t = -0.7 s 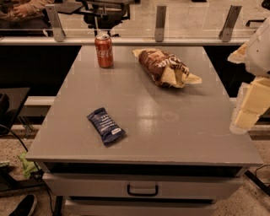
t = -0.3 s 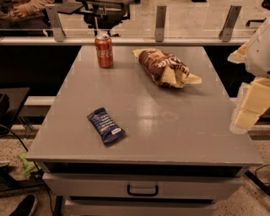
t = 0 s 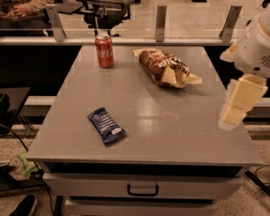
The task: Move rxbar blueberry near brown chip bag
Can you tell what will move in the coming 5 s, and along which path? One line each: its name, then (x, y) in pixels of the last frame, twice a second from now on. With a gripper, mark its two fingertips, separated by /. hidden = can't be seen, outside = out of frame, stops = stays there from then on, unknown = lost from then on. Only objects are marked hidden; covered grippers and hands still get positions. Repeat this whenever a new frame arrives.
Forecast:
blue RXBAR snack bar: (106, 126) (106, 126) (106, 126) (106, 126) (106, 126) (106, 126) (106, 126) (106, 126) (105, 124) (116, 113) (130, 105)
robot gripper with yellow fingers: (226, 127)/(222, 57) (185, 120)/(191, 58) (151, 121)/(163, 65) (126, 127)/(141, 74) (111, 134)/(126, 83) (101, 140)/(117, 92) (92, 145)/(110, 98) (95, 141)/(110, 105) (101, 131)/(109, 117) (115, 117)/(119, 108) (130, 107)/(134, 100)

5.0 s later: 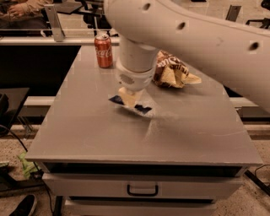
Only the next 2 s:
blue RXBAR snack bar: (130, 105) (147, 94) (158, 89) (165, 91) (169, 103)
robot gripper with yellow fingers: (130, 107)/(134, 100) (146, 97)/(150, 89) (158, 92)/(162, 84) (165, 93)/(170, 83) (165, 100)/(175, 81)

